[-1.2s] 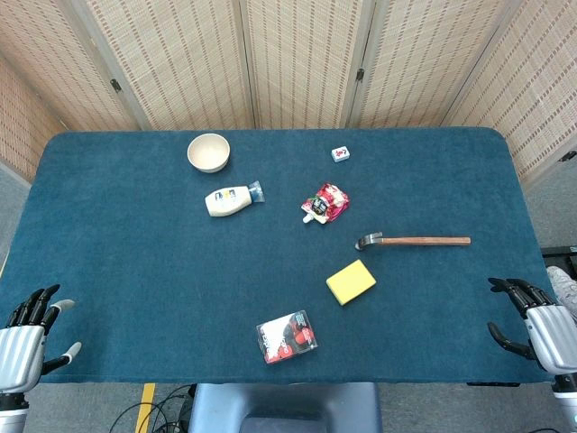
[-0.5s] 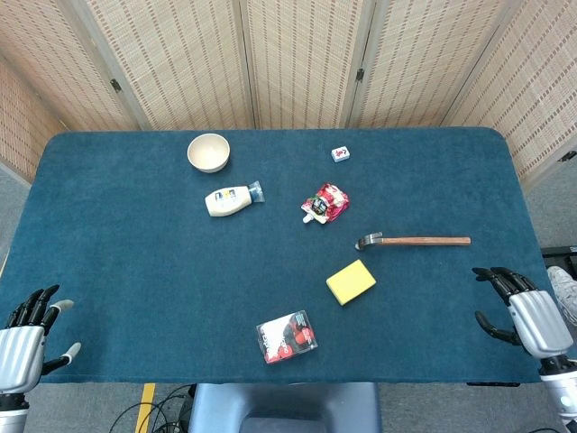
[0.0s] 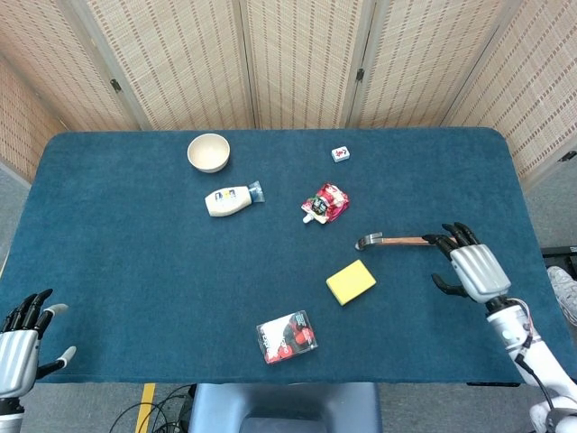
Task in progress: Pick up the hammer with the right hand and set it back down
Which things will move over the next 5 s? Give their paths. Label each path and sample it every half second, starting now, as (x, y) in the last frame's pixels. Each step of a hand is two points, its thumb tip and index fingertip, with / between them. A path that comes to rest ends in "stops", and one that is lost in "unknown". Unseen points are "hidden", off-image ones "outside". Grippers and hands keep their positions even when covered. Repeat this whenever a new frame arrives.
wooden-handled claw hammer: (412, 241) (412, 241) (412, 241) (412, 241) (412, 241) (412, 241) (412, 240) (413, 241) (420, 244) (425, 248) (422, 263)
right robot hand: (433, 275)/(423, 237) (406, 252)/(396, 221) (394, 249)/(386, 222) (390, 251)/(382, 228) (389, 250)/(382, 232) (388, 247)/(382, 233) (388, 247)/(382, 234) (388, 247)/(382, 234) (389, 247)/(383, 235) (389, 253)/(384, 243) (387, 270)/(380, 260)

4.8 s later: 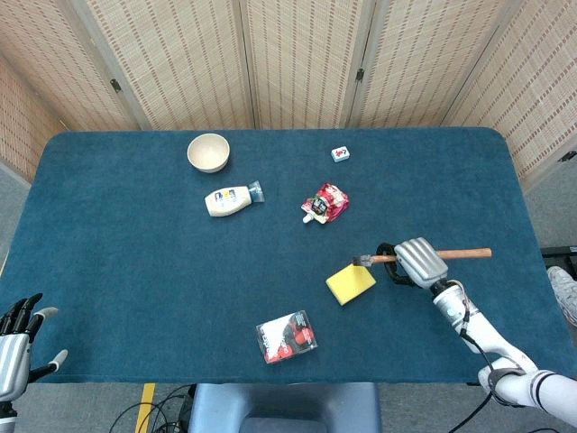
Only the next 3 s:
wooden-handled claw hammer: (422, 257) (420, 269) (410, 273) (409, 266) (415, 258) (408, 243) (402, 230)
right robot hand: (387, 263)/(380, 253) (385, 278)/(378, 268) (378, 282)/(370, 270) (377, 275)/(370, 262) (382, 264)/(376, 253) (378, 248)/(369, 223) (400, 244)/(397, 200)

